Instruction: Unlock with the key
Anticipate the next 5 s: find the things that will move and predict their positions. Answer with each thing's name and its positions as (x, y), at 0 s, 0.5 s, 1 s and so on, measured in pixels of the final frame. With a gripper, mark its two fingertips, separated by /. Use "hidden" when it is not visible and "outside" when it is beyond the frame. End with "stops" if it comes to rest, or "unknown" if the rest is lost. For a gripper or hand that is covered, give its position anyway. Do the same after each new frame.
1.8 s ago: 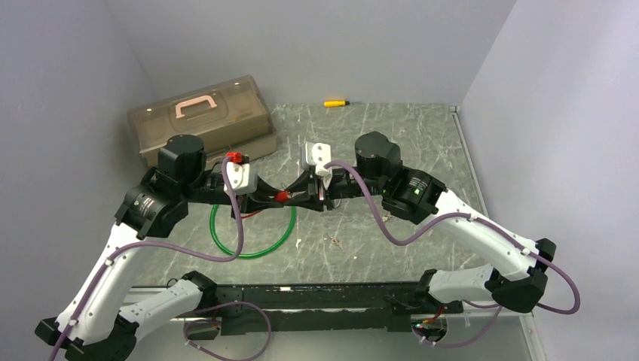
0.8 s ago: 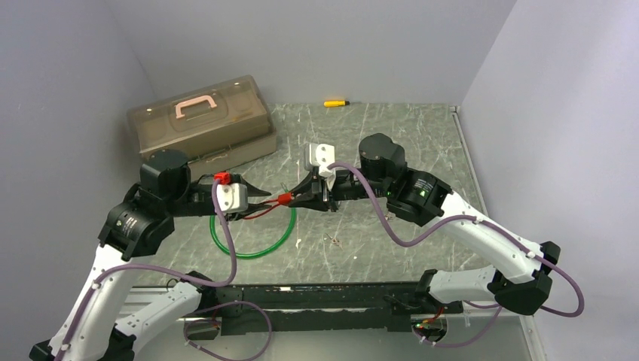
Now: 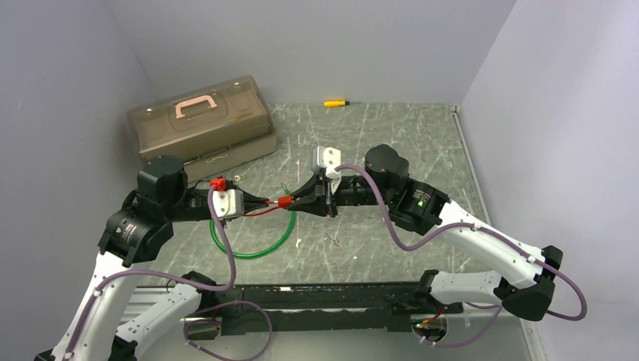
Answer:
red cable lock: (272, 205) (270, 204) (270, 202) (268, 202) (268, 201) (271, 198) (280, 191) (272, 192) (267, 203) stops
robot's left gripper: (267, 202)/(267, 202) (271, 195)/(271, 195) (264, 197)/(264, 197) (265, 199)/(265, 199) (267, 198)/(267, 198) (274, 197)/(274, 197) (271, 197)/(271, 197) (247, 141)/(263, 181) (225, 110)/(251, 146) (218, 142)/(243, 170) (221, 172)/(243, 196)
robot's right gripper: (289, 203)/(289, 197) (294, 199)/(295, 190) (289, 190)/(292, 157) (282, 210)/(285, 187) (280, 203)/(281, 196) (283, 202)/(283, 196) (300, 194)/(300, 188) (307, 195)/(307, 189) (295, 203)/(297, 198) (291, 203)/(293, 199) (289, 210)/(298, 195)

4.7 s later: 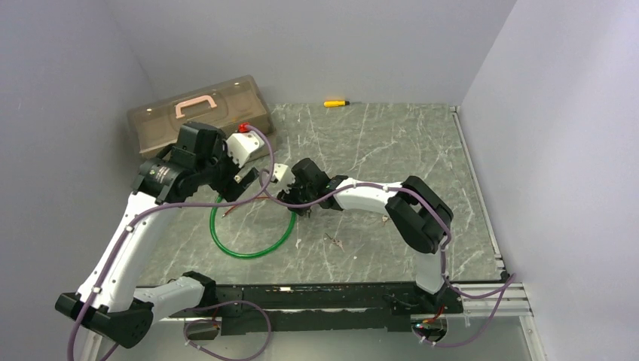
small bunch of keys: (333, 240) (333, 240) (333, 240) hidden hidden hidden (313, 219) (304, 211) (294, 202) stops
robot's left gripper: (221, 162)/(244, 187) (224, 174)/(245, 197) (229, 184)/(248, 206) (227, 189)/(247, 212) (228, 193)/(248, 215) (244, 194)/(260, 216) (262, 201)/(273, 225) (272, 196)/(278, 231) (291, 193)/(295, 221) (298, 210)/(298, 212) (293, 211)/(293, 211)
robot's right gripper: (290, 209)/(295, 199) (293, 194)/(313, 176) (324, 231)/(344, 220) (329, 242)/(342, 234) (333, 236)/(333, 236) (326, 226)/(327, 225) (319, 218)/(320, 217) (299, 201)/(300, 200) (293, 197)/(294, 196) stops

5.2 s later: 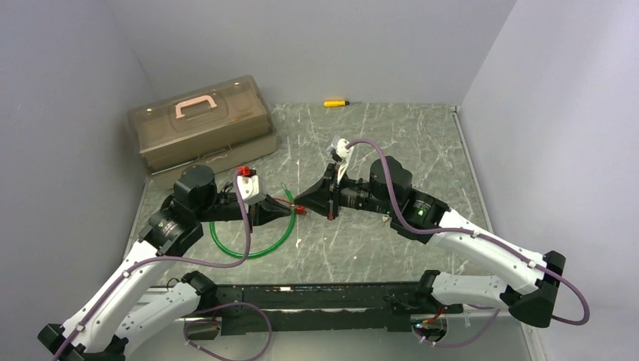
robot's left gripper: (291, 211)/(291, 211) (289, 216)/(289, 216) (289, 217)/(289, 217) (289, 216)/(289, 218) (289, 219)/(289, 224) (287, 218)/(287, 218) (284, 212)/(284, 212) (285, 212)/(285, 212) (286, 213)/(286, 226) (286, 217)/(286, 222) (285, 216)/(284, 220)
robot's right gripper: (295, 199)/(295, 198) (298, 207)/(305, 188) (293, 215)/(295, 203) (294, 211)/(294, 210) (299, 212)/(299, 211) stops

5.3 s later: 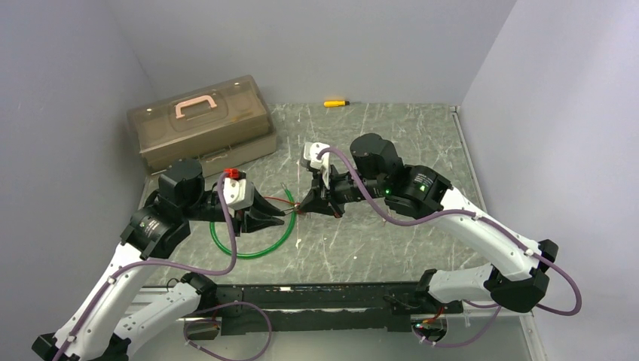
robot's left gripper: (284, 214)/(284, 221) (283, 205)/(284, 212) (278, 194)/(280, 217) (279, 196)/(281, 217) (282, 209)/(282, 209) stops
robot's right gripper: (300, 208)/(300, 207) (300, 207)/(300, 206) (300, 211)/(300, 210) (297, 215)/(297, 214) (297, 214)/(297, 213) (296, 221)/(298, 204) (307, 213)/(308, 191) (295, 210)/(295, 201) (290, 210)/(290, 207) stops

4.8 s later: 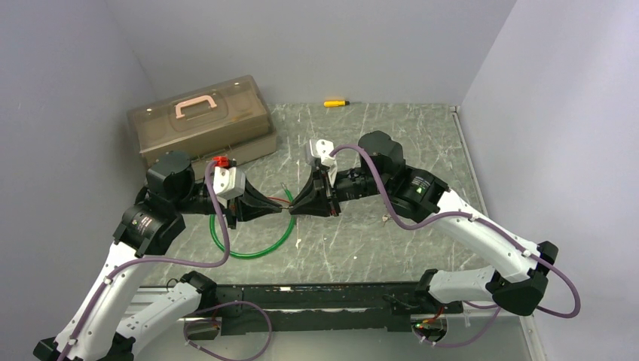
brass padlock: hidden hidden hidden (336, 191) (336, 191) (336, 192) (336, 192) (334, 209) (337, 216) stops
small bunch of keys: (287, 207) (287, 209) (315, 199) (352, 186) (375, 176) (366, 172) (365, 172) (362, 170) stops
robot's left gripper: (281, 207)/(281, 207) (281, 207)/(281, 207) (279, 181)/(286, 211) (295, 184)/(313, 200) (318, 177)/(337, 190) (324, 178)/(344, 192) (330, 181)/(345, 195) (333, 202)/(336, 211) (332, 206)/(339, 226) (339, 205)/(350, 225) (340, 207)/(346, 222)
robot's right gripper: (289, 211)/(289, 207) (288, 209)/(288, 208) (316, 193)/(316, 193) (357, 182)/(357, 181) (376, 171)/(376, 170) (367, 168)/(368, 167) stops

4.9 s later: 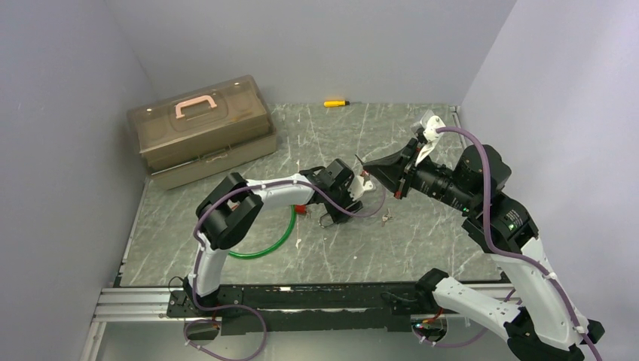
brass padlock: (334, 215) (329, 218) (319, 223) (300, 206) (289, 201) (281, 202) (280, 209) (278, 221) (272, 244) stops
small bunch of keys: (361, 166) (363, 165) (363, 162) (360, 164) (350, 174) (338, 186) hidden hidden hidden hidden hidden
robot's left gripper: (339, 206)/(346, 222) (341, 212)/(343, 226) (331, 224)/(330, 238) (306, 189)/(304, 208) (288, 188)/(286, 209) (285, 198)/(284, 212) (295, 191)/(292, 212) (289, 211)/(284, 226) (282, 239)/(276, 251) stops
robot's right gripper: (365, 164)/(365, 163) (366, 164)/(366, 164) (365, 160)/(365, 160) (364, 157)/(365, 157) (344, 176)/(344, 175) (338, 182)/(339, 181) (339, 182)/(339, 181) (331, 209)/(331, 209) (326, 224)/(326, 223) (319, 234)/(318, 234) (312, 233)/(312, 232)

